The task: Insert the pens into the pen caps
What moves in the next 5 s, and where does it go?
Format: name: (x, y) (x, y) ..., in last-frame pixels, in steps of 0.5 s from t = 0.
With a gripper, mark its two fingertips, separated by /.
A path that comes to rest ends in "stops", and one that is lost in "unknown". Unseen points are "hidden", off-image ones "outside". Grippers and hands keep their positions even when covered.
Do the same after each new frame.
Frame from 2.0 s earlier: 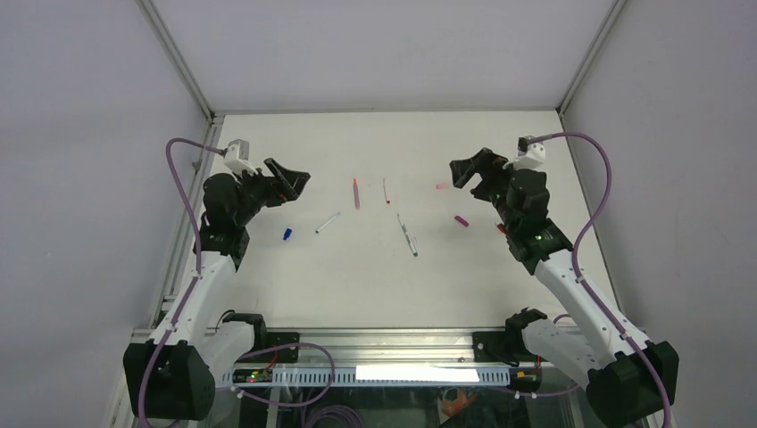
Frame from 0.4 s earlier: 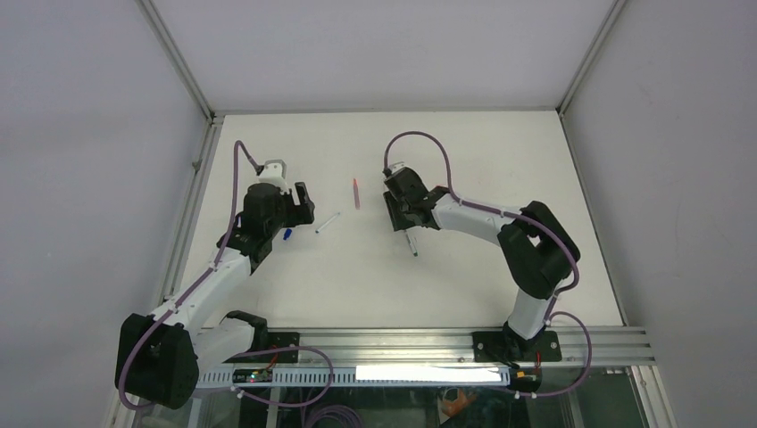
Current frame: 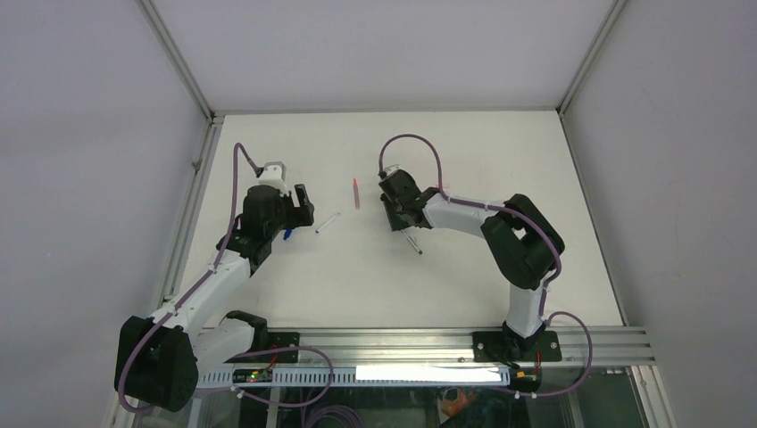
white pen with dark end: (408, 234) (405, 236) (395, 223) (382, 199) (382, 197) (378, 200) (367, 213) stops
robot's left gripper: (285, 208)/(312, 206) (284, 211)/(312, 209) (316, 212)/(339, 213) (357, 210)/(375, 212) (383, 204)/(394, 207) (389, 211)/(390, 212) (369, 225)/(371, 225) stops
robot's right gripper: (395, 223)/(400, 221) (397, 222)/(397, 222) (386, 203)/(386, 203) (375, 178)/(375, 178) (377, 177)/(377, 177) (383, 180)/(383, 180) (451, 167)/(476, 187) (467, 197)/(470, 219) (441, 167)/(465, 174) (457, 235)/(475, 224) (452, 217)/(463, 210)

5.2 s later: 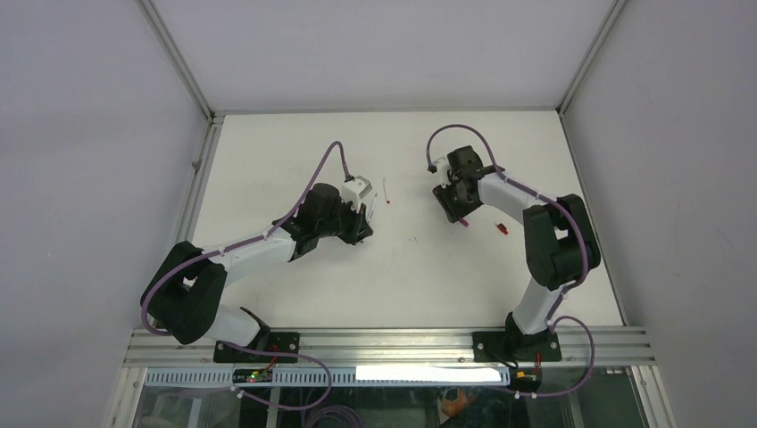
white pen with dark end: (368, 218) (368, 218) (368, 218) (368, 218) (368, 220) (371, 222) (382, 217) stops
magenta pen cap: (461, 220) (461, 220) (461, 220) (462, 221) (454, 223) (438, 219) (395, 184) (389, 179) (388, 181) stops
robot's left gripper: (370, 230)/(372, 231) (370, 230)/(371, 231) (370, 230)/(371, 232) (369, 231)/(371, 232) (369, 232)/(371, 233) (370, 235)/(372, 236) (387, 227)/(389, 228) (396, 222)/(397, 223) (395, 225)/(396, 226) (393, 224)/(394, 225) (389, 221)/(391, 223)
robot's right gripper: (451, 219)/(461, 213) (454, 216)/(463, 212) (454, 216)/(462, 212) (455, 218)/(462, 215) (457, 218)/(460, 217) (431, 213)/(433, 212) (389, 174)/(391, 173) (386, 167)/(389, 166) (384, 172)/(386, 170) (384, 172)/(386, 170) (383, 178)/(385, 177)

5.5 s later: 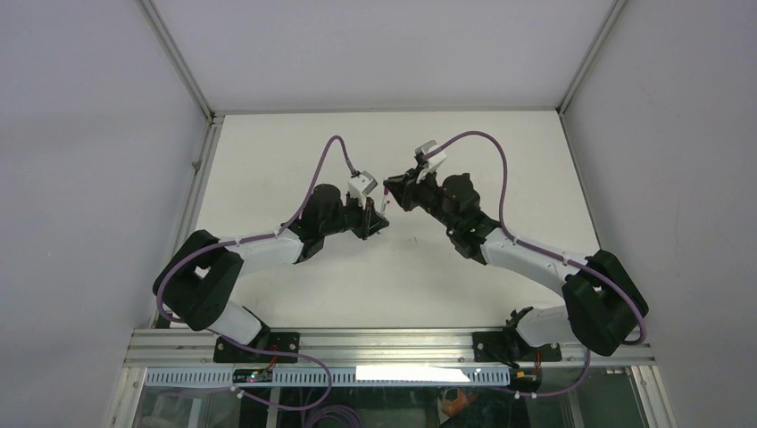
white pen with dark end: (382, 212) (377, 209) (371, 209) (363, 208) (353, 209) (345, 201) (364, 204) (395, 228) (394, 242) stops
magenta pen cap: (386, 189) (384, 189) (380, 189) (373, 187) (363, 189) (353, 179) (372, 181) (407, 202) hidden hidden hidden
robot's left gripper: (386, 219)/(387, 220) (384, 211)/(385, 212) (379, 205)/(380, 207) (371, 207)/(372, 209) (358, 211)/(360, 213) (351, 197)/(353, 200) (335, 187)/(338, 188) (390, 246)/(393, 247) (391, 252)/(396, 254) (376, 237)/(390, 242) (284, 228)/(304, 226)
robot's right gripper: (385, 181)/(387, 180) (383, 183)/(384, 182) (380, 186)/(382, 185) (369, 187)/(371, 186) (355, 189)/(357, 188) (360, 184)/(377, 174) (415, 172)/(439, 162) (430, 177)/(457, 168) (428, 178)/(455, 170) (426, 179)/(454, 171) (422, 181)/(449, 173)

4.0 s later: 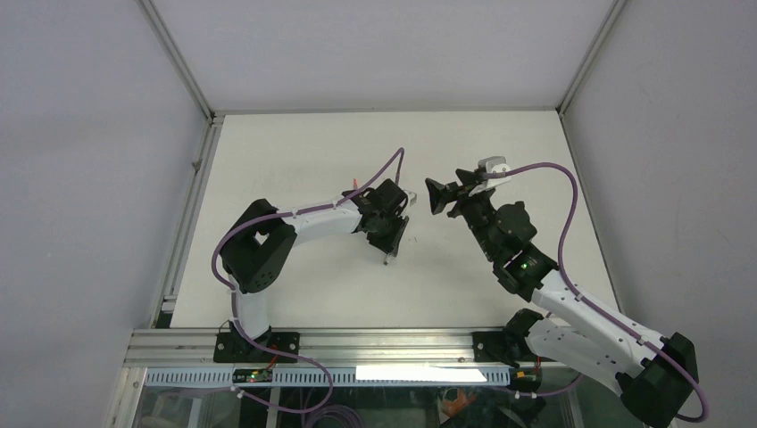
blue pen cap: hidden hidden hidden (287, 234) (287, 234) (287, 234) (288, 235) (301, 238) stops
robot's left gripper: (391, 252)/(396, 254) (375, 236)/(389, 242) (284, 228)/(304, 226) (272, 231)/(290, 230) (277, 232)/(291, 232) (281, 232)/(291, 232) (287, 232)/(290, 232) (302, 234)/(312, 233) (316, 207)/(326, 210) (326, 213)/(335, 217) (328, 218)/(334, 221)

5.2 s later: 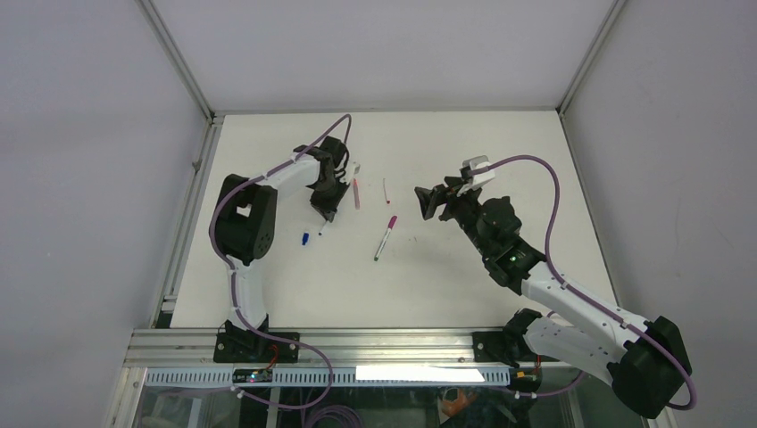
thin white pen with blue end: (328, 222) (336, 205) (347, 194) (355, 183) (357, 179) (359, 182) (370, 188) (388, 193) (398, 201) stops
robot's left gripper: (330, 220)/(332, 220) (336, 213)/(337, 213) (352, 167)/(354, 168) (356, 180)/(357, 180) (359, 173)/(360, 173) (360, 177)/(361, 177) (355, 182)/(358, 182) (328, 202)/(342, 205) (306, 233)/(322, 234) (302, 228)/(318, 230) (298, 230)/(311, 231)
robot's right gripper: (417, 187)/(444, 177) (405, 197)/(429, 184) (378, 209)/(392, 198) (358, 193)/(369, 184) (350, 196)/(360, 188) (349, 193)/(356, 188) (352, 195)/(352, 194) (387, 200)/(387, 200) (395, 209)/(396, 209) stops

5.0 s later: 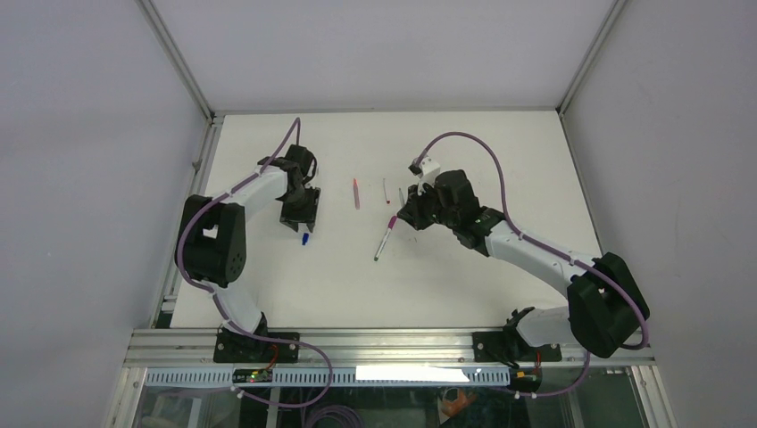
thin white pen with blue end: (402, 205) (403, 207) (404, 206) (404, 207) (386, 224) (368, 225) (354, 207) (352, 197) stops
blue pen cap: (305, 239) (305, 239) (304, 238) (313, 227) (331, 181) (345, 172) stops
robot's left gripper: (298, 230)/(312, 231) (302, 235)/(310, 235) (304, 237)/(308, 237) (310, 232)/(314, 232) (330, 168)/(334, 168) (346, 163)/(349, 163) stops
robot's right gripper: (400, 213)/(400, 213) (401, 214)/(401, 214) (401, 213)/(402, 213) (400, 215)/(401, 215) (381, 234)/(382, 234) (365, 235)/(365, 235) (348, 212)/(348, 212) (352, 202)/(352, 202) stops

